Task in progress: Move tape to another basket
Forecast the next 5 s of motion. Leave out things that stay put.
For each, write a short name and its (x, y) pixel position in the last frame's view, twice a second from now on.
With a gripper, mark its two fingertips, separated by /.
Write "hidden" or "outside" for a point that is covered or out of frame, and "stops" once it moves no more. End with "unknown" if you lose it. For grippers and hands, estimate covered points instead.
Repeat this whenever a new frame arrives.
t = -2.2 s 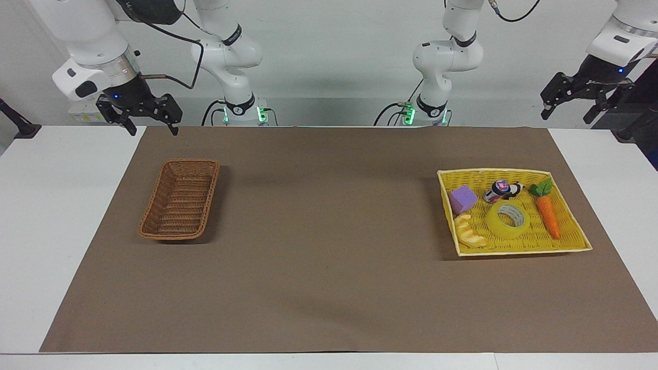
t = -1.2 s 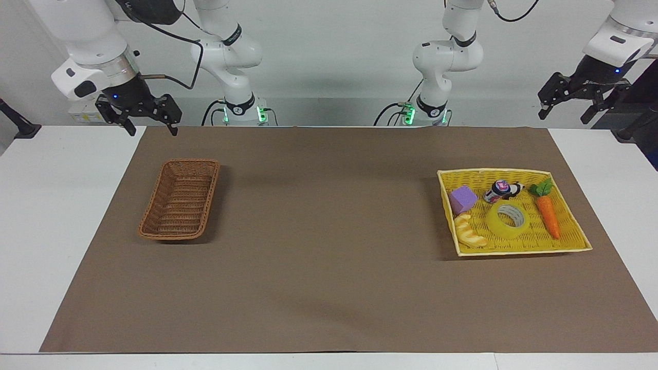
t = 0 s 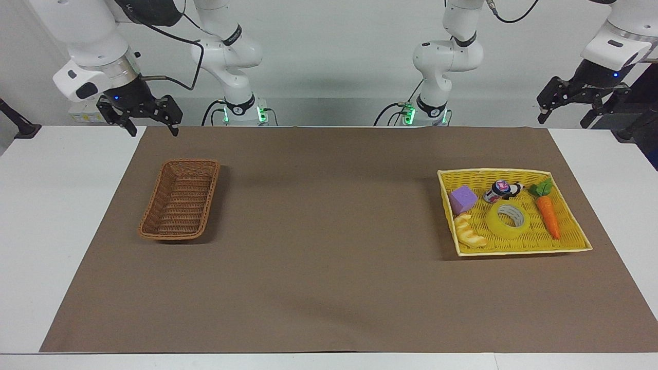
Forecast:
yellow tape roll: (507, 218) (507, 218) (507, 218) (507, 218) (507, 218) (507, 218) (508, 217) (501, 212) (463, 202) (412, 191) (371, 179)
robot's left gripper: (543, 121)/(583, 125) (537, 148)/(574, 151) (526, 181)/(560, 183) (529, 206)/(561, 207) (518, 218)/(548, 221) (514, 219)/(539, 222) (520, 221)/(527, 222) (514, 218)/(520, 218) (479, 205)/(485, 206) (420, 197)/(426, 198) (381, 185)/(387, 186)
robot's right gripper: (136, 133)/(174, 133) (136, 133)/(174, 133) (138, 132)/(176, 132) (138, 134)/(176, 134) (139, 134)/(177, 134) (139, 134)/(177, 134) (140, 134)/(178, 134) (143, 134)/(181, 133) (164, 144)/(199, 140) (208, 163)/(237, 154) (250, 170)/(274, 159)

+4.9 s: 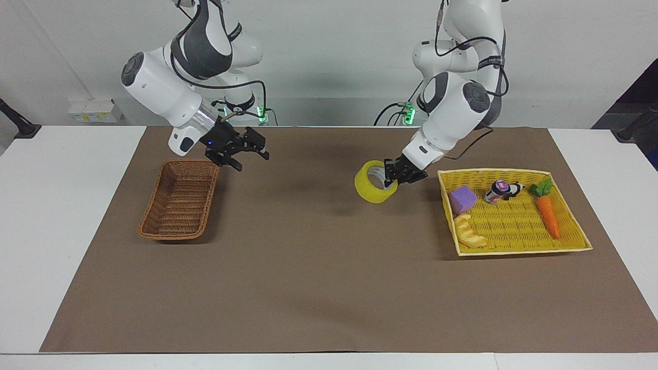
yellow tape roll: (376, 181) (351, 173) (335, 165) (333, 165) (330, 165) (330, 166) (326, 169) (313, 172) (280, 167) (244, 156) (203, 137)
robot's left gripper: (386, 187)/(392, 188) (361, 177)/(367, 178) (345, 170)/(351, 171) (344, 171)/(350, 172) (341, 170)/(347, 172) (340, 170)/(353, 174) (355, 174)/(376, 179) (420, 189)/(445, 193) (503, 192)/(539, 196) (544, 144)/(585, 147) (546, 126)/(586, 129)
robot's right gripper: (242, 168)/(267, 158) (287, 170)/(308, 157) (314, 173)/(336, 162) (314, 175)/(336, 165) (325, 174)/(332, 171) (328, 173)/(328, 173) (327, 174)/(327, 174) (311, 180)/(311, 180) (270, 174)/(270, 174) (237, 160)/(237, 160) (194, 141)/(194, 141)

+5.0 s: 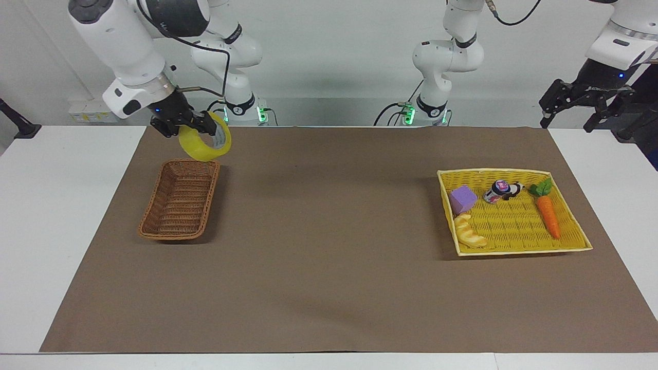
yellow tape roll: (205, 137) (179, 136) (183, 162) (184, 172) (184, 182) (177, 186) stops
robot's right gripper: (197, 141)/(197, 141) (170, 140)/(170, 140) (174, 164)/(174, 164) (176, 175)/(176, 175) (172, 182)/(186, 183) (157, 180)/(185, 181) (139, 178)/(170, 180) (148, 180)/(182, 182) (140, 154)/(177, 155) (139, 124)/(177, 124) (141, 107)/(179, 107)

